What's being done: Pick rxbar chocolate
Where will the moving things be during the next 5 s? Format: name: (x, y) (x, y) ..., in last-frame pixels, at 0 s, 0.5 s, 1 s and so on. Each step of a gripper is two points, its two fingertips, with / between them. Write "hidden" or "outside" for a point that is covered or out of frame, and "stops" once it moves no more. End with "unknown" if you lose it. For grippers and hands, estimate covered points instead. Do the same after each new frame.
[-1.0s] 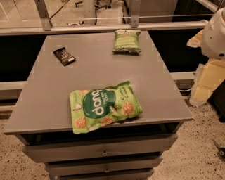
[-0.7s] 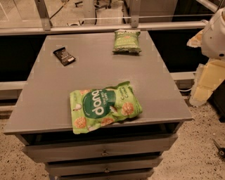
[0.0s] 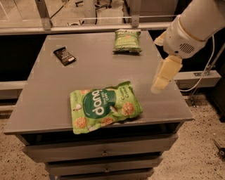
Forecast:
black rxbar chocolate bar: (64, 57) (64, 57) (64, 57) (64, 57) (64, 57) (64, 57) (64, 57) (64, 57) (64, 57) (61, 57) (59, 53)
robot gripper: (155, 91)/(155, 43) (138, 86)/(141, 40) (121, 81)/(127, 38) (101, 75)/(109, 36) (73, 70)/(86, 37) (60, 67)/(75, 38) (52, 65)/(69, 41) (52, 66)/(68, 45) (52, 65)/(66, 46) (54, 60)/(61, 51) (55, 53)/(58, 49)

